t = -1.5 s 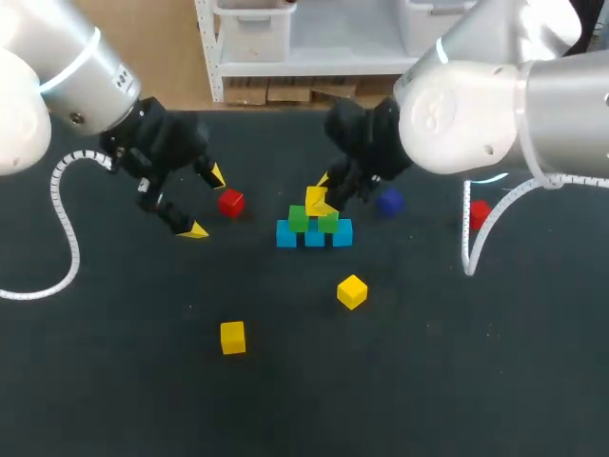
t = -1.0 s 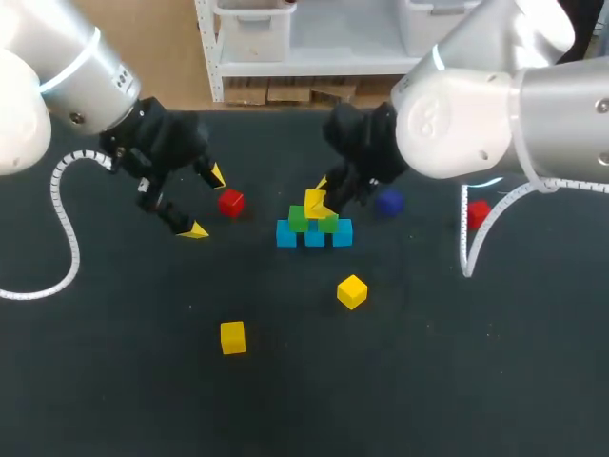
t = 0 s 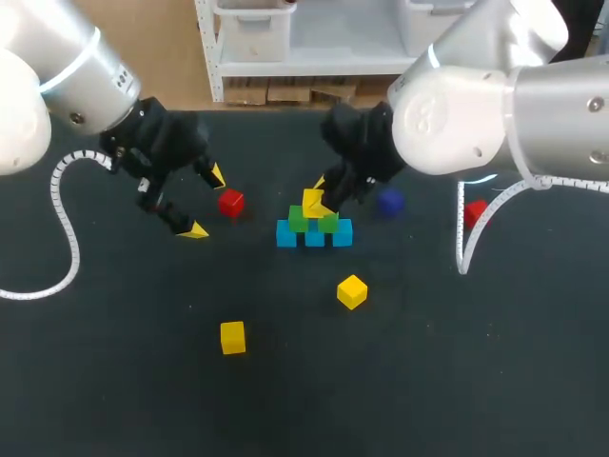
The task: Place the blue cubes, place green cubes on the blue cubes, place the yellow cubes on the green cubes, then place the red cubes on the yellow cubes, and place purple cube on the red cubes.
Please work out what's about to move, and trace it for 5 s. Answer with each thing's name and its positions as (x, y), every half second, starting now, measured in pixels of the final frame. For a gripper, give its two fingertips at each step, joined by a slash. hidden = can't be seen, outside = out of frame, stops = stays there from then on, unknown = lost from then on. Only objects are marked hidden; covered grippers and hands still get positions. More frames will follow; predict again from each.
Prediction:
yellow cube: (352, 292) (352, 292) (352, 292) (352, 292) (352, 292) (352, 292) (352, 292) (352, 292) (352, 293) (354, 291) (376, 234)
robot's right gripper: (315, 211)/(317, 198) (315, 211)/(316, 198) (314, 212)/(315, 198) (313, 221)/(317, 189) (351, 214)/(346, 171) (422, 247)/(393, 200) (407, 291)/(370, 243) (387, 301)/(348, 258) (369, 301)/(344, 276) (363, 294)/(349, 280) (382, 241)/(373, 226)

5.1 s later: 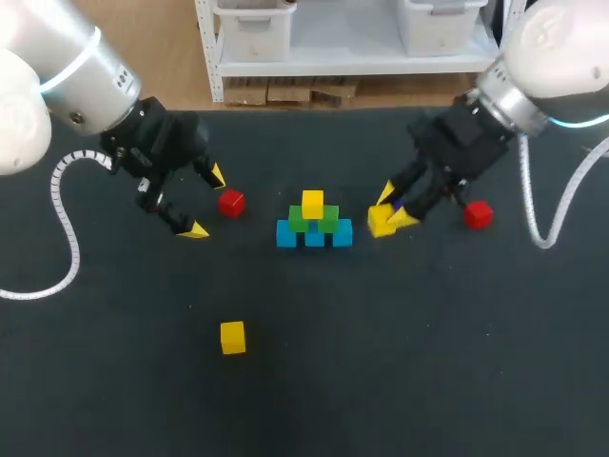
yellow cube: (382, 221) (369, 214) (356, 208) (343, 201) (339, 201) (336, 202) stops
robot's right gripper: (388, 224)/(381, 210) (375, 202)/(375, 186) (355, 206)/(355, 192) (347, 206)/(347, 191) (341, 206)/(341, 192) (340, 205)/(340, 191) (339, 206)/(339, 193) (337, 207)/(337, 193) (338, 208)/(338, 195) (338, 210)/(337, 192) (340, 215)/(339, 176)

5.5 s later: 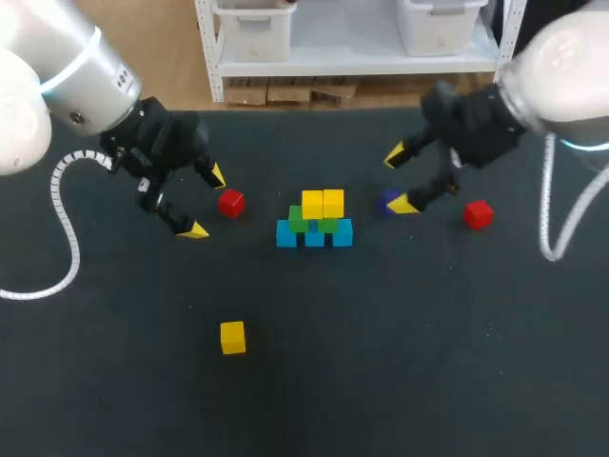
yellow cube: (233, 338) (233, 338) (233, 338) (233, 338) (233, 338) (233, 338) (234, 336) (232, 305) (231, 249) (253, 219) (271, 197)
robot's left gripper: (220, 187)/(204, 233) (220, 187)/(204, 233) (220, 196)/(203, 242) (220, 240)/(212, 290) (233, 291)/(232, 349) (228, 300)/(230, 357) (232, 312)/(234, 349) (238, 305)/(239, 324) (236, 233)/(235, 250) (262, 195)/(261, 212) (277, 184)/(276, 199)
robot's right gripper: (393, 208)/(391, 166) (446, 220)/(444, 176) (455, 225)/(450, 179) stops

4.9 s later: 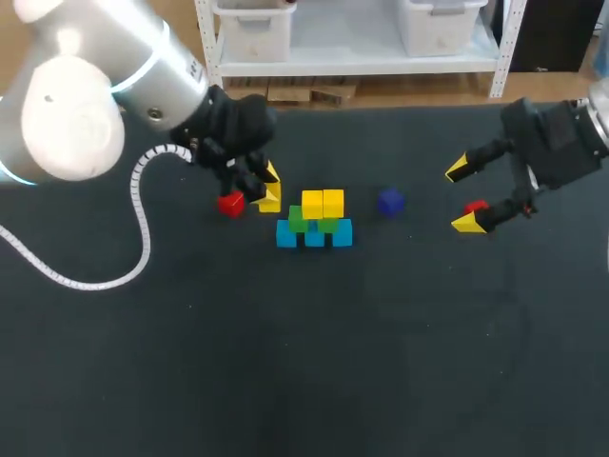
yellow cube: (269, 197) (276, 199) (283, 200) (288, 201) stops
robot's left gripper: (273, 184)/(272, 199) (285, 185)/(284, 200) (290, 187)/(288, 202) (292, 188)/(291, 203) (295, 189)/(293, 203) (295, 190)/(293, 205) (296, 190)/(294, 207) (295, 177)/(291, 220) (266, 167)/(261, 211) (232, 161)/(209, 205) (236, 161)/(209, 200)

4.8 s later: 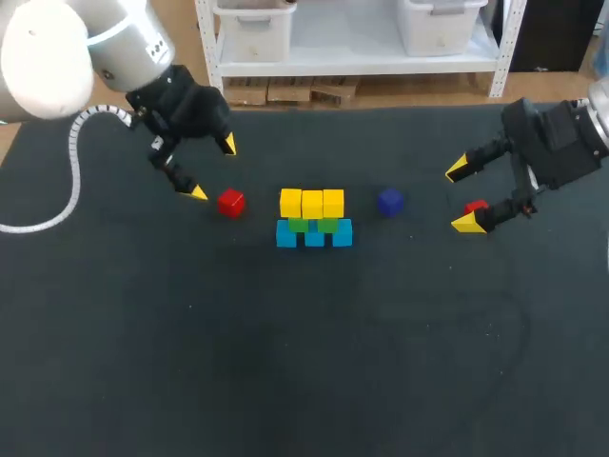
red cube: (231, 203) (231, 203) (231, 203) (233, 198) (247, 193) (271, 188) (295, 183) (304, 184) (304, 187) stops
robot's left gripper: (231, 154)/(204, 195) (241, 170)/(214, 207) (240, 183)/(220, 212) (235, 192)/(227, 204) (241, 161)/(234, 174) (261, 146)/(256, 161) (292, 164)/(288, 180) (305, 177)/(302, 192) stops

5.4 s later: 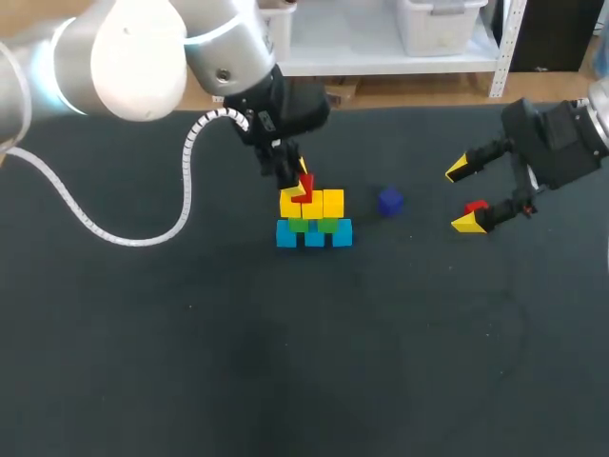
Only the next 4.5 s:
robot's left gripper: (300, 177)/(299, 191) (300, 178)/(298, 192) (300, 178)/(298, 193) (301, 170)/(297, 197) (273, 150)/(265, 195) (221, 165)/(209, 212) (194, 170)/(179, 218) stops

